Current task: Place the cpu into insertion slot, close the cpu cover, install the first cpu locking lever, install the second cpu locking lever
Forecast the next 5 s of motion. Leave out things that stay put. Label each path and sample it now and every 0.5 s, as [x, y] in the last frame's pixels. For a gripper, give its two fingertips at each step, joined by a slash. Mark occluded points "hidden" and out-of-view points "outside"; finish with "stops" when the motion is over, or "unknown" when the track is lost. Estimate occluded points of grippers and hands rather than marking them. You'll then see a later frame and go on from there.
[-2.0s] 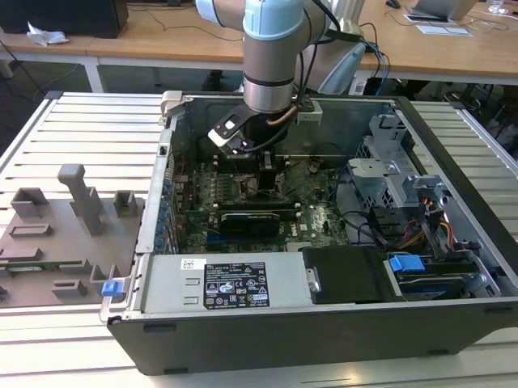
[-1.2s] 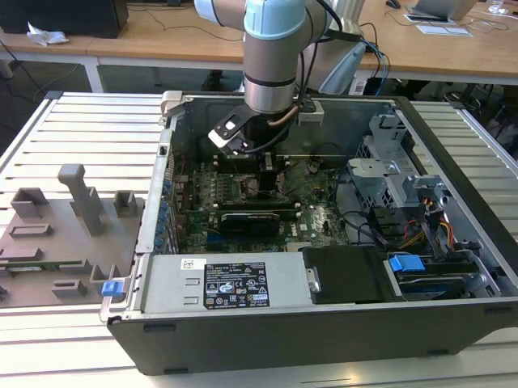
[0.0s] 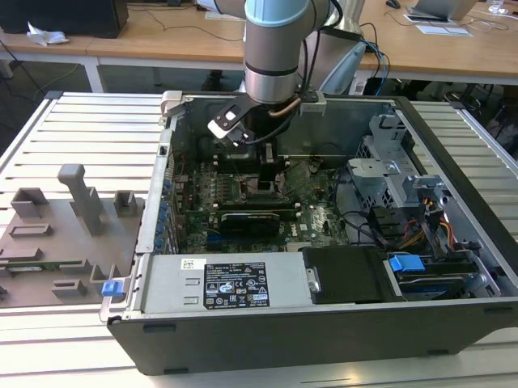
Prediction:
gripper: [264, 189]/[262, 172] [264, 179]/[263, 172] [264, 170]/[264, 166] [265, 162]/[265, 161] [266, 153]/[266, 153] [267, 143]/[267, 142] [267, 142]/[267, 142] [267, 142]/[267, 142] [277, 142]/[277, 142] [298, 142]/[298, 142] [314, 143]/[314, 143]

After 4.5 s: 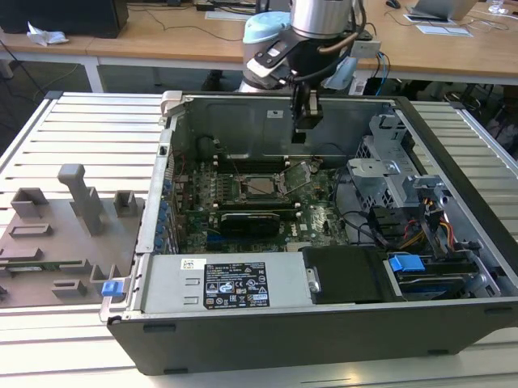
metal CPU cover: [294, 178] [294, 178] [294, 178] [294, 178] [294, 178] [294, 178] [293, 177] [291, 176] [287, 175] [283, 174] [281, 174]
gripper: [298, 142]/[298, 142] [314, 143]/[314, 143] [314, 151]/[314, 151] [316, 156]/[316, 156] [319, 164]/[319, 163] [318, 170]/[318, 170] [315, 172]/[315, 172] [309, 172]/[309, 172] [301, 172]/[301, 172] [296, 172]/[296, 172] [292, 172]/[292, 172]

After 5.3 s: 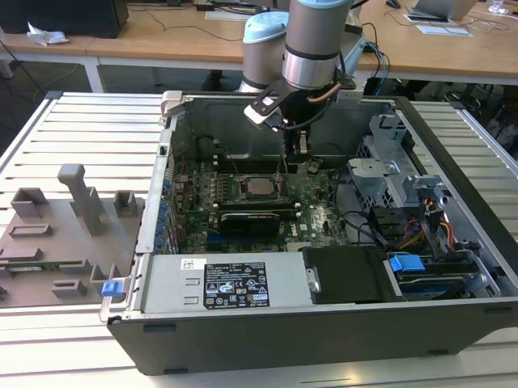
metal CPU cover: [280, 174] [267, 183] [261, 187] stops
gripper: [290, 172]/[290, 172] [287, 172]/[287, 172] [281, 174]/[281, 174] [269, 179]/[269, 179] [255, 182]/[255, 182] [247, 184]/[247, 184] [244, 186]/[244, 186] [246, 187]/[246, 187] [254, 186]/[254, 186] [261, 186]/[261, 186] [262, 183]/[262, 183]

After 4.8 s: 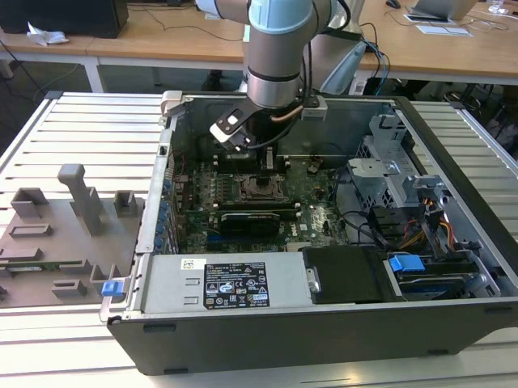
gripper: [263, 185]/[262, 184] [254, 183]/[254, 183] [245, 185]/[245, 185] [245, 186]/[245, 186] [249, 187]/[249, 187] [253, 184]/[253, 183] [255, 179]/[255, 178] [256, 163]/[256, 163] [257, 150]/[257, 150] stops

